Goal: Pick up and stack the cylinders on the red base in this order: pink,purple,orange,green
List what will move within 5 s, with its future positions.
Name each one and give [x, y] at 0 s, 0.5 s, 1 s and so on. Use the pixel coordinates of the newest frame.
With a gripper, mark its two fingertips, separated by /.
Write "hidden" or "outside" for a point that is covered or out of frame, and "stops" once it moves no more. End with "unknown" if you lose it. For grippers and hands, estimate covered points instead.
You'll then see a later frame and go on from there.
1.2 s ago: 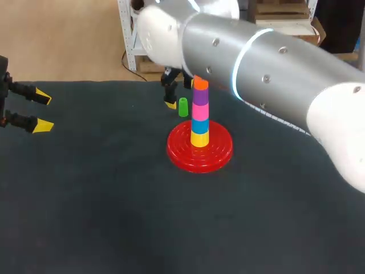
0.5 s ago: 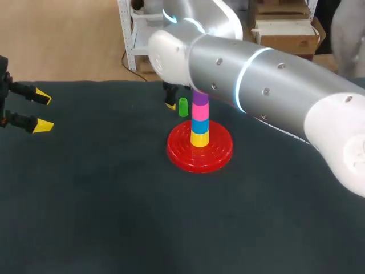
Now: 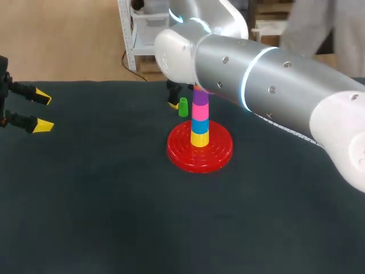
green cylinder: [183, 107] [183, 107] [183, 107] [183, 107] [182, 106] [181, 77] [185, 50] [192, 54] [198, 57] stops
robot's right gripper: [175, 100]/[191, 82] [178, 96]/[189, 83] [177, 97]/[187, 86] [180, 98]/[188, 88] [180, 95]/[184, 90] [179, 65]/[181, 59] [180, 36]/[183, 29] [190, 38]/[193, 31] [199, 46]/[202, 39] [199, 44]/[203, 37] [202, 46]/[206, 40]

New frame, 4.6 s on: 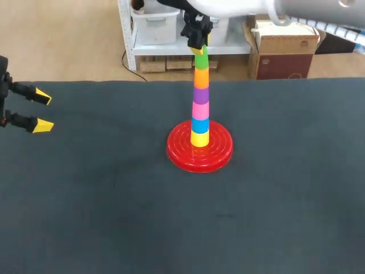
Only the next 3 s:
robot's right gripper: [200, 46]/[204, 38] [202, 45]/[206, 38] [200, 46]/[203, 39] [193, 46]/[194, 40] [193, 44]/[194, 37] [196, 50]/[197, 44] [197, 59]/[200, 48]

